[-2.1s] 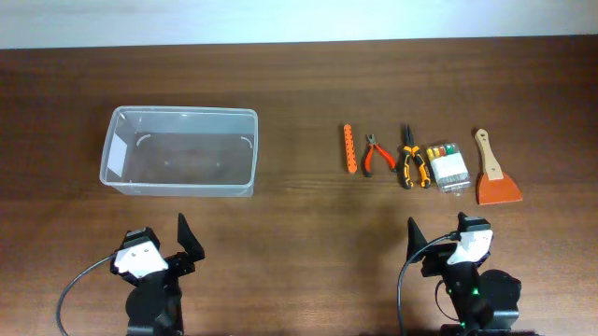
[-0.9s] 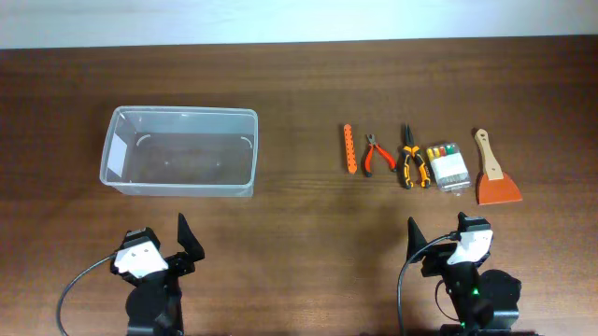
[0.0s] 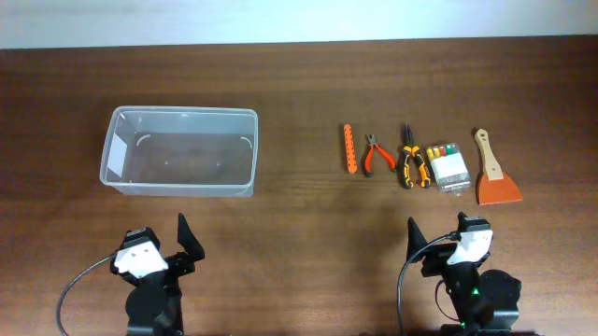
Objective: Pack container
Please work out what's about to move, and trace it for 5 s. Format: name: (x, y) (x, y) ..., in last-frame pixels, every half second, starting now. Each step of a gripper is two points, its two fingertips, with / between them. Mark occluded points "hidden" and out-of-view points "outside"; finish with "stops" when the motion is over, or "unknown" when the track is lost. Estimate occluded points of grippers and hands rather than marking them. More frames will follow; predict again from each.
clear plastic bin: (180, 151) (180, 151) (180, 151) (180, 151) (180, 151) (182, 152) (200, 159) (218, 167) (237, 169) stops
robot's right gripper: (412, 220)/(457, 215) (412, 220)/(457, 215) (412, 220)/(457, 215) (401, 224)/(443, 215) (398, 224)/(437, 212) (424, 133)/(474, 132) (255, 161)/(298, 148) (271, 179)/(289, 176) (306, 124)/(345, 125) (382, 125)/(418, 128) (494, 148)/(530, 158)

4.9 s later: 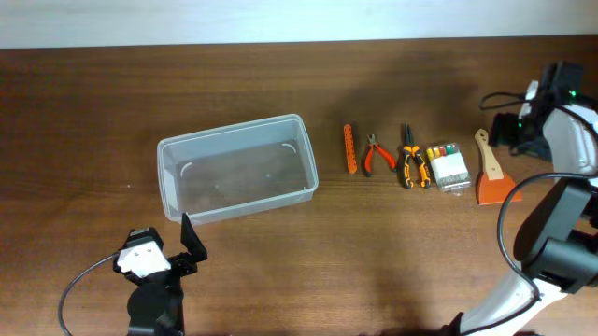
clear plastic bin: (237, 169) (237, 169) (237, 169) (237, 169) (237, 169) (237, 169) (237, 169) (237, 169) (237, 169) (237, 169) (250, 165)
orange scraper with wooden handle: (494, 174) (494, 174) (491, 175) (490, 175) (489, 175) (489, 175) (453, 171) (364, 159) (276, 147) (267, 174) (273, 182)
robot's right gripper: (492, 139)/(529, 148) (478, 161)/(513, 170) (471, 164)/(506, 173) (470, 175)/(503, 179) (476, 175)/(498, 177) (480, 172)/(495, 174) (481, 173)/(492, 175) (458, 86)/(471, 86) (272, 148)/(275, 135) (261, 185)/(260, 162) (277, 173)/(293, 140)

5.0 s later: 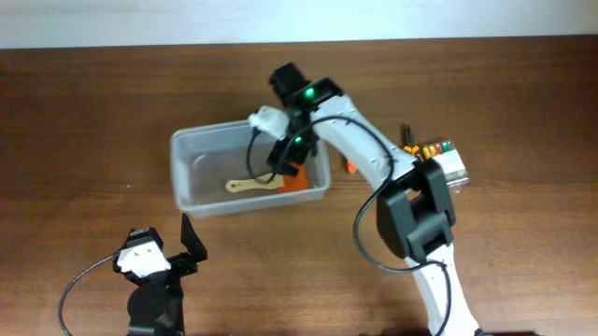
clear plastic bin: (250, 165) (285, 151) stops
orange scraper with wooden handle: (273, 182) (304, 171) stops
clear case of colored screwdrivers: (446, 164) (446, 164) (446, 164) (446, 164) (446, 165) (446, 165) (446, 165) (447, 163) (448, 163) (457, 126) (335, 93)
robot's right gripper: (277, 173)/(293, 140) (303, 164)/(329, 141) (291, 135)/(319, 112) (433, 88)/(473, 95) (440, 150)/(475, 153) (437, 167)/(470, 166) (434, 167)/(465, 163) (427, 162)/(460, 154) (431, 166)/(455, 163) (442, 123)/(462, 123) (314, 99)/(334, 86)

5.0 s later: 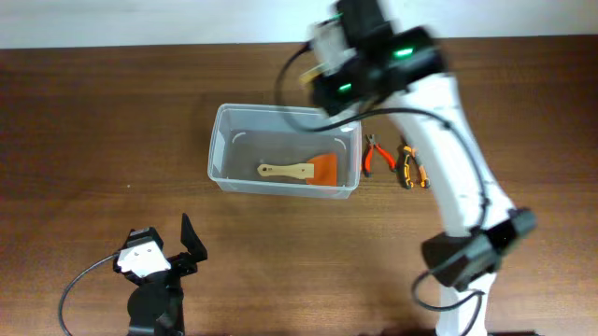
clear case of colored screwdrivers: (335, 93) (310, 140) (325, 141) (322, 147) (322, 147) (322, 147) (322, 147) (322, 147) (323, 147) (324, 146) (328, 146)
yellow and black long-nose pliers: (413, 161) (413, 161) hidden (413, 161) (413, 161) (413, 161) (418, 153) (382, 129) (292, 116) (272, 153) (270, 155)
robot's right gripper: (314, 99)/(334, 86) (301, 157)/(308, 139) (310, 159)/(327, 125) (320, 108)/(353, 72) (408, 131)/(446, 136) (416, 176)/(437, 180) (426, 177)/(428, 177) (434, 102)/(436, 102) (298, 117)/(299, 115) (283, 152)/(286, 131) (318, 96)/(356, 68)

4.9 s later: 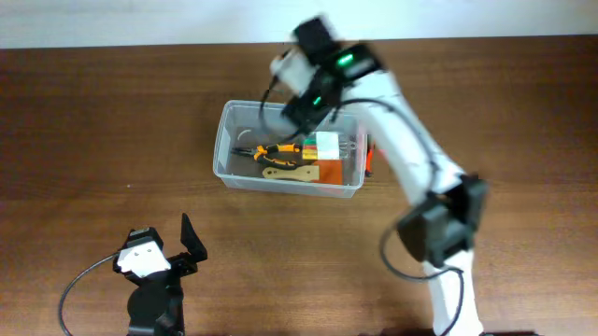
small red cutters: (377, 156) (377, 156) (377, 156) (377, 156) (377, 156) (388, 151) (356, 85) (276, 133) (254, 167) (250, 181) (250, 182)
robot's right gripper: (295, 119)/(325, 88) (406, 96)/(445, 96) (387, 156)/(414, 158) (388, 168)/(405, 168) (384, 170)/(401, 168) (401, 174)/(401, 174) (399, 74)/(399, 74) (283, 136)/(283, 136) (268, 180)/(275, 151) (322, 95)/(361, 72) (400, 121)/(401, 121)

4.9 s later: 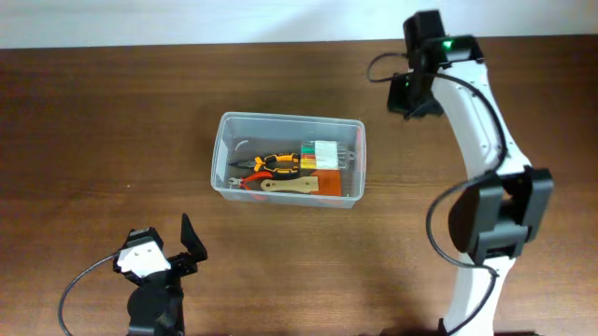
clear plastic bin: (289, 160) (282, 160) (270, 161) stops
orange scraper with wooden handle: (306, 184) (302, 184) (291, 185) stops
clear case of colored screwdrivers: (326, 155) (320, 154) (307, 153) stops
yellow and black long-nose pliers: (268, 165) (263, 166) (250, 168) stops
small red cutters: (250, 181) (246, 183) (234, 188) stops
orange bit holder strip: hidden (361, 149) (361, 149) (361, 149) (363, 149) (371, 111) (297, 141) (279, 157) (280, 164) (282, 171) (282, 174)
robot's right gripper: (404, 109)/(405, 109) (363, 131)/(363, 131) (342, 130)/(359, 130) (350, 131)/(374, 132) (361, 143)/(363, 143) (375, 110)/(377, 110) (274, 133)/(275, 131) (273, 182)/(273, 153) (284, 129)/(308, 85) (356, 96)/(405, 39) (356, 97)/(404, 40)

